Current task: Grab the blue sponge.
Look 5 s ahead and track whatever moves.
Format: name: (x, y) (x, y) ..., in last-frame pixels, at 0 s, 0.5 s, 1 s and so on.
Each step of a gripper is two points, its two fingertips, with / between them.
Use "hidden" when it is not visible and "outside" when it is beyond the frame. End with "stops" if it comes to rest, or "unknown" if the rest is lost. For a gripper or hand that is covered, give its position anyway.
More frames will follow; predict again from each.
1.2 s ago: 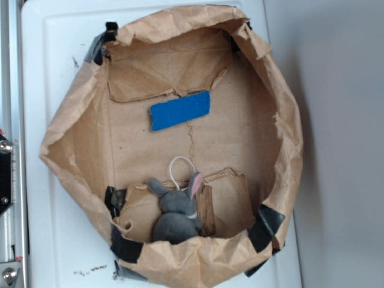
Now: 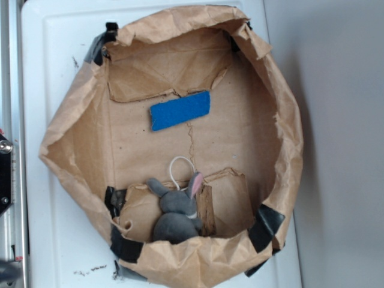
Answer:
black robot gripper: outside outside (148, 156)/(152, 96) (163, 151)/(167, 91) (169, 143)/(171, 87) (177, 135)/(176, 83) (180, 134)/(174, 86) (181, 134)/(173, 89) (182, 133)/(172, 93) (182, 125)/(174, 98) (180, 127)/(172, 98)

